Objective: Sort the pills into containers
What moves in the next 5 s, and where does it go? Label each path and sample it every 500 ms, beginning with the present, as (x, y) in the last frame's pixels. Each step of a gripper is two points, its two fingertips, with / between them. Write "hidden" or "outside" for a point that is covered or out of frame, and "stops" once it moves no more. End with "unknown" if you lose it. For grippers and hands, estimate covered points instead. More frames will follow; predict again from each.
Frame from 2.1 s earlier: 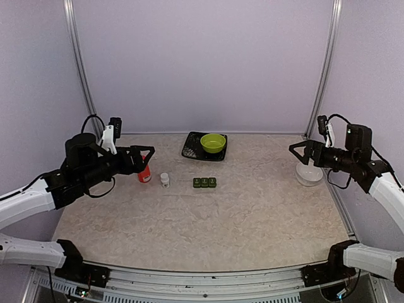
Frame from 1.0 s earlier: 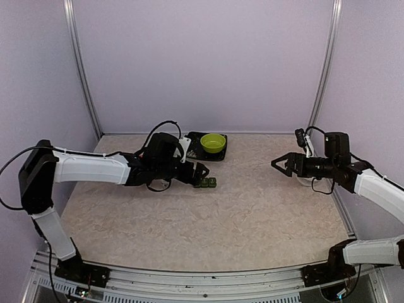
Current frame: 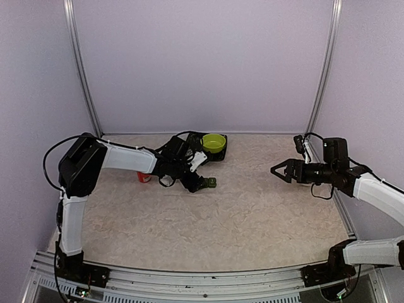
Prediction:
green pill organizer: (205, 182) (205, 183) (208, 185) (214, 191) (229, 196) (237, 203) (239, 204) (240, 206) (239, 206) (238, 206) (236, 205)
robot's left gripper: (195, 172)/(206, 186) (200, 181)/(206, 192) (203, 184)/(206, 191) (209, 191)/(212, 199) (224, 193)/(228, 203) (230, 201)/(234, 212) (232, 203)/(235, 214) (233, 204)/(237, 215) (232, 204)/(235, 215) (232, 204)/(235, 215) (230, 199)/(236, 217)
robot's right gripper: (271, 170)/(285, 172) (271, 170)/(284, 172) (270, 171)/(282, 173) (264, 177)/(273, 181) (250, 191)/(257, 197) (237, 201)/(242, 207) (234, 201)/(238, 208) stops

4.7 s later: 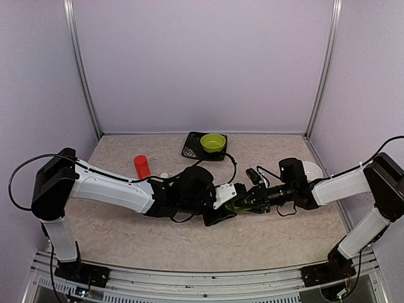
green pill organizer: (237, 206) (235, 205) (236, 197) (239, 191) (242, 189) stops
robot's left gripper: (231, 204)/(235, 215) (226, 195)/(234, 219) (215, 186)/(228, 213) (216, 174)/(230, 200) (220, 176)/(232, 202) (223, 176)/(234, 200) (230, 178)/(239, 200) (232, 181)/(239, 200) stops
robot's right gripper: (235, 204)/(237, 207) (235, 202)/(235, 204) (236, 193)/(236, 196) (242, 186)/(240, 189) (245, 187)/(243, 190) stops

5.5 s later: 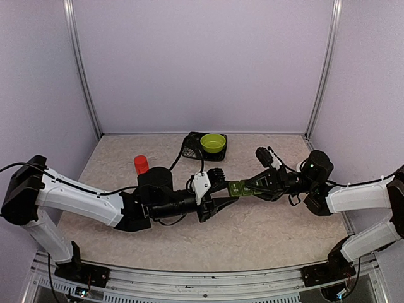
green pill organizer: (242, 187) (243, 187) (242, 187) (242, 189) (241, 191) (240, 195) (240, 196) (240, 196) (240, 196) (240, 195) (239, 192)
robot's left gripper: (232, 184)/(236, 196) (230, 178)/(239, 197) (229, 175)/(239, 197) (226, 173)/(238, 196) (223, 170)/(238, 194) (217, 161)/(234, 184) (215, 160)/(233, 179) (210, 158)/(228, 175) (212, 160)/(229, 178) stops
robot's right gripper: (245, 185)/(243, 188) (246, 183)/(244, 187) (245, 185)/(243, 189) (244, 187)/(242, 190) (243, 190)/(241, 193) (242, 192)/(240, 195) (242, 193)/(240, 197) (242, 194)/(241, 197) (242, 194)/(241, 197) (242, 192)/(241, 195) (241, 188)/(240, 191)

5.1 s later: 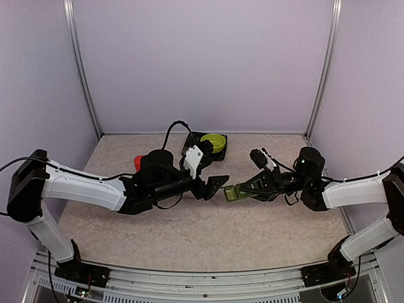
green pill organizer: (239, 192) (232, 191) (220, 187) (212, 183) (210, 182) (210, 182) (211, 181) (214, 181) stops
robot's left gripper: (213, 161)/(228, 178) (185, 143)/(210, 157) (169, 151)/(195, 161) (163, 152)/(189, 161) (162, 153)/(188, 161) (163, 154)/(189, 163) (164, 155)/(189, 164) (163, 156)/(188, 164) (159, 153)/(185, 157) (156, 157)/(182, 159) (156, 155)/(181, 157)
robot's right gripper: (241, 188)/(240, 191) (236, 189)/(235, 193) (220, 185)/(220, 189) (212, 176)/(214, 180) (209, 178)/(213, 182) (209, 180)/(213, 185) (210, 176)/(216, 182) (216, 172)/(225, 178) (222, 171)/(236, 177) (235, 170)/(255, 174) (237, 171)/(253, 174)

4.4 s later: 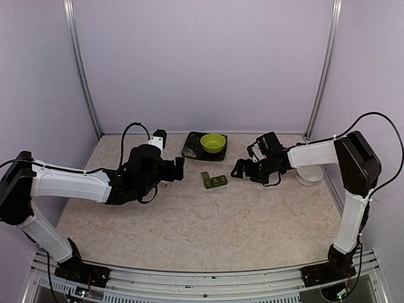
small white pill bottle: (165, 181) (165, 181) (165, 181) (165, 181) (165, 181) (165, 181) (165, 181) (167, 180) (183, 179) (200, 178) (212, 178)
robot's left gripper: (157, 156)/(183, 159) (156, 158)/(182, 160) (156, 157)/(179, 159) (157, 165)/(177, 167) (157, 168)/(175, 170) (159, 171)/(174, 172) (160, 175)/(173, 177) (163, 176)/(170, 176) (182, 175)/(189, 177) (202, 166)/(206, 171) (208, 167)/(209, 174)
robot's right gripper: (232, 174)/(251, 179) (237, 168)/(254, 173) (232, 174)/(248, 174) (229, 176)/(244, 174) (228, 177)/(242, 176) (228, 177)/(242, 176) (228, 177)/(242, 176) (228, 178)/(242, 177) (225, 185)/(233, 181) (232, 183)/(227, 180) (227, 182)/(214, 180)

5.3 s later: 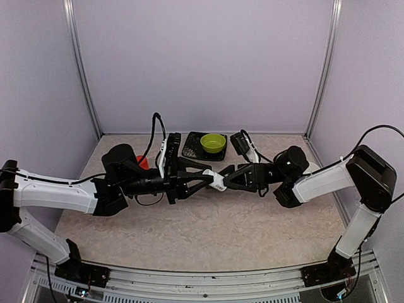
small white pill bottle: (215, 180) (215, 181) (215, 180) (216, 170) (216, 169) (217, 169) (217, 170) (219, 175) (220, 171) stops
robot's left gripper: (211, 170)/(212, 178) (212, 170)/(214, 179) (212, 171)/(214, 179) (210, 161)/(214, 165) (211, 161)/(215, 164) (217, 155)/(224, 157) (218, 158)/(229, 163) (215, 152)/(224, 159) (214, 157)/(219, 167) (221, 162)/(225, 173) (221, 161)/(225, 173)
robot's right gripper: (224, 182)/(211, 181) (220, 183)/(211, 184) (218, 182)/(212, 182) (214, 172)/(212, 169) (214, 173)/(213, 170) (215, 170)/(216, 165) (215, 172)/(216, 167) (217, 179)/(217, 174) stops

